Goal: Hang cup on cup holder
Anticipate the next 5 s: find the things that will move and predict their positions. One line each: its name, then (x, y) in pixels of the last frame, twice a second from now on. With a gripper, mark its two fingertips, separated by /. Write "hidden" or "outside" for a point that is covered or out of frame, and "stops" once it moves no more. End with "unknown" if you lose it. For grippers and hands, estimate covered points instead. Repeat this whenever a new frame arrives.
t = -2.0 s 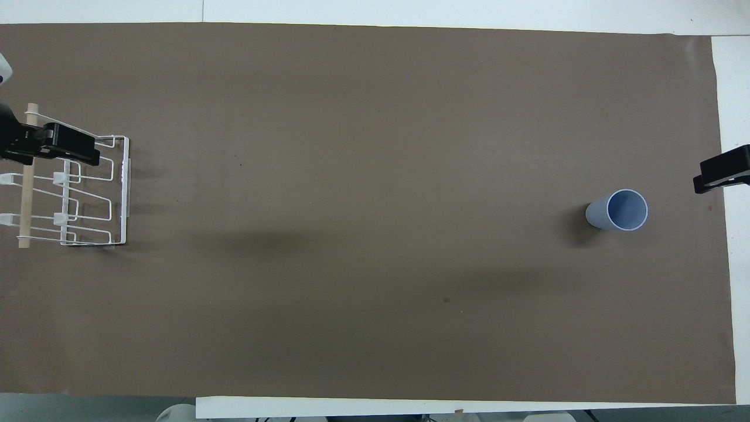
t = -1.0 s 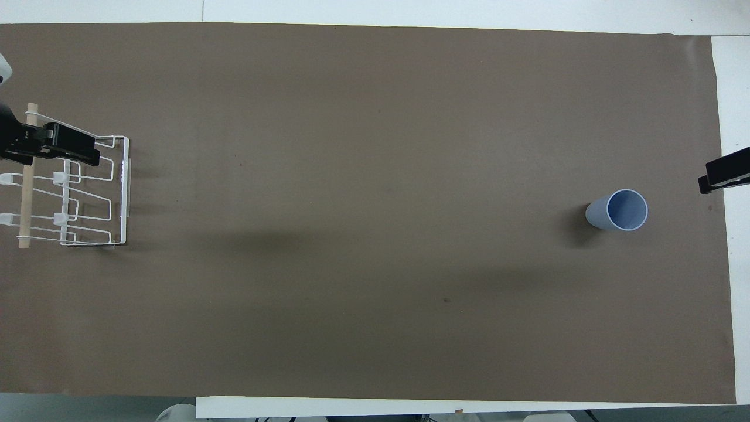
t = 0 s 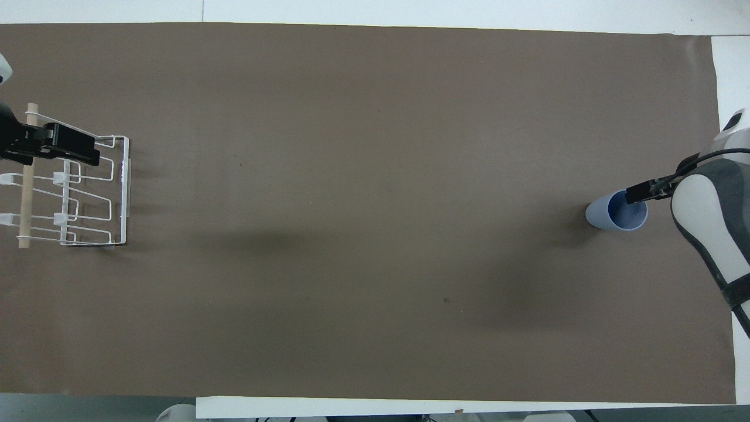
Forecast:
blue plastic cup: (618, 211) (617, 211) (614, 206) (560, 190) (434, 182) (343, 191) (298, 198) (296, 199) (300, 198) stops
robot's left gripper: (91, 157)/(29, 157) (91, 157)/(29, 157) (91, 157)/(29, 157) (92, 167)/(29, 167) (85, 180)/(24, 193) (161, 157)/(120, 203) (228, 142)/(213, 203) (272, 161)/(261, 217) (296, 166)/(286, 219) (303, 174)/(294, 216) (307, 175)/(297, 217)
robot's right gripper: (671, 191)/(627, 199) (649, 204)/(619, 210) (633, 207)/(631, 208) (594, 184)/(592, 184) (461, 179)/(459, 178) (335, 202)/(334, 200) (319, 214)/(317, 212) (316, 215)/(314, 213) (317, 214)/(316, 212) (320, 211)/(318, 210) (330, 214)/(308, 191)

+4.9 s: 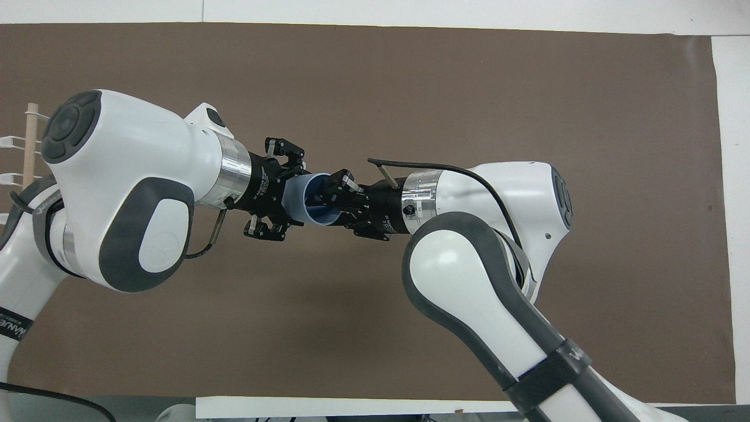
blue plastic cup: (306, 198) (272, 181) (192, 163) (87, 140) (9, 118) (18, 110) (20, 118) (31, 126) (55, 137) (72, 142) hidden
robot's left gripper: (307, 176)/(298, 218) (269, 157)/(259, 197) (186, 138)/(170, 176) (88, 137)/(60, 169) (30, 107)/(7, 141) (19, 96)/outside (17, 108)/(0, 144) (31, 112)/(17, 148) (58, 125)/(46, 159) (53, 100)/(41, 145) (41, 98)/(26, 145)
robot's right gripper: (327, 218)/(309, 200) (395, 175)/(366, 139) (566, 149)/(520, 128) (737, 166)/(665, 161) outside/(685, 186) stops

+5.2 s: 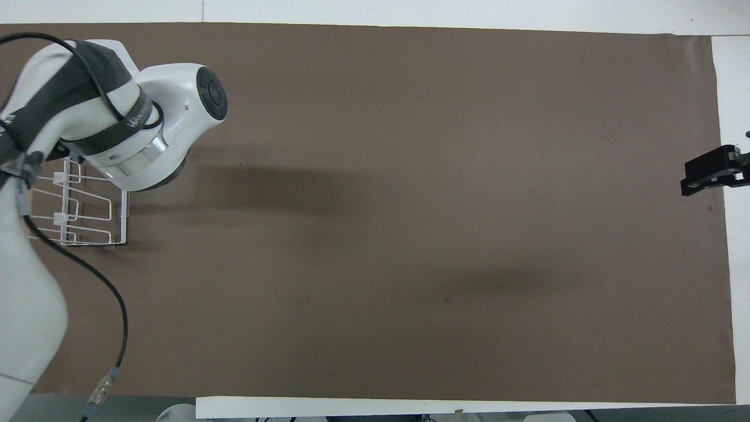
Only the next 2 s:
robot's left gripper: (32, 92)/(7, 139) (38, 121)/outside (94, 148)/(33, 172) (50, 156)/outside (64, 141)/outside

